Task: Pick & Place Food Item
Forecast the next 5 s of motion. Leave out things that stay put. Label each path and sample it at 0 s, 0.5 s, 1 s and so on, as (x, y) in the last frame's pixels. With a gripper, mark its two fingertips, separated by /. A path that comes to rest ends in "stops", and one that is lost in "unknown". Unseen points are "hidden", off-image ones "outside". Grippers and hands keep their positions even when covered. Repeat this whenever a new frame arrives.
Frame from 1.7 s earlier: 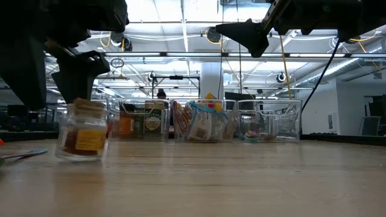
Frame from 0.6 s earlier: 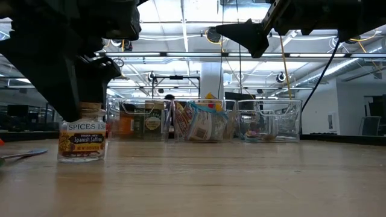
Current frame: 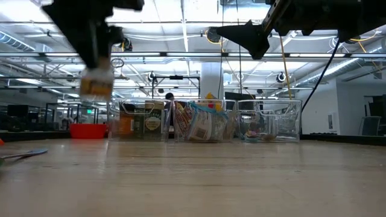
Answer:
glass saffron jar with cork: (97, 81) (110, 94) (123, 107) (126, 118) (126, 126) (125, 126) (125, 127) (130, 127) (136, 128) stops
clear plastic spice bin: (138, 120) (138, 120) (138, 120) (133, 120) (127, 119) (125, 119) (125, 119) (131, 120) (137, 120) stops
left gripper: (92, 68)/(106, 65) (106, 82)/(116, 80) (119, 97)/(126, 95) (121, 109)/(128, 107) (119, 118)/(128, 116) (119, 115)/(135, 112) (104, 97)/(118, 92) (95, 100)/(110, 95) (88, 110)/(105, 105) (64, 114)/(77, 109) (35, 117)/(42, 112)

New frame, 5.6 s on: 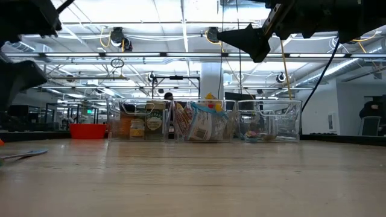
orange snack bag: (1, 142) (2, 138) (11, 108) (71, 36) (156, 26) (188, 80) (190, 108) (188, 109) stops
left gripper: (0, 121)/(0, 115) (0, 127)/(0, 123) (4, 101)/(12, 97) (56, 28)/(73, 26) (149, 22)/(158, 20) (183, 74)/(190, 69) outside outside outside outside (0, 151)/(11, 146)
right gripper: (217, 37)/(217, 34) (217, 37)/(217, 34) (217, 37)/(217, 34) (217, 34)/(217, 31) (217, 29)/(217, 26) stops

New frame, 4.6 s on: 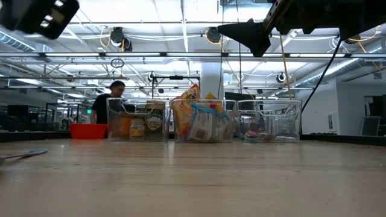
iridescent metal spoon: (14, 156) (14, 156) (14, 156) (11, 145) (14, 134) (50, 112) (113, 33) (170, 7) (191, 11) stops
left gripper: outside (0, 151)/(11, 146) (0, 156)/(3, 152) (0, 156)/(0, 153) (0, 147)/(5, 144) (1, 142)/(13, 139) outside (197, 0)/(199, 0) (196, 0)/(198, 0) (195, 0)/(197, 0) (193, 0)/(196, 0)
right gripper: (218, 30)/(218, 27) (218, 30)/(218, 27) (218, 30)/(218, 27) (218, 30)/(218, 27) (218, 30)/(218, 27) (217, 26)/(217, 23) (216, 16)/(216, 13) (212, 23)/(212, 7) (205, 23)/(204, 5) (196, 11)/(194, 2) (190, 2)/(188, 0)

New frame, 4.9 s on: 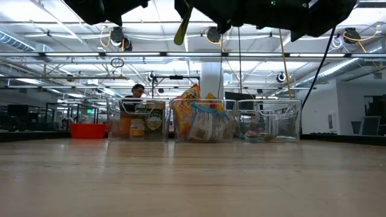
iridescent metal spoon: (189, 13) (191, 13) (224, 29) (267, 94) (264, 115) (262, 133) stops
left gripper: (194, 0)/(197, 0) (186, 0)/(193, 0) outside (176, 50)/(180, 43) (170, 54)/(176, 47) (158, 53)/(164, 46) (117, 33)/(117, 24) (102, 45)/(99, 34) (96, 53)/(91, 41) (94, 52)/(88, 40) (94, 52)/(88, 40)
right gripper: (188, 2)/(187, 0) (196, 0)/(194, 0) (220, 32)/(221, 29) (265, 97)/(263, 94) (264, 105)/(261, 101) (267, 106)/(264, 101) (288, 81)/(285, 72) (289, 63)/(292, 52) (291, 50)/(299, 37) (300, 42)/(318, 28) (300, 54)/(318, 44)

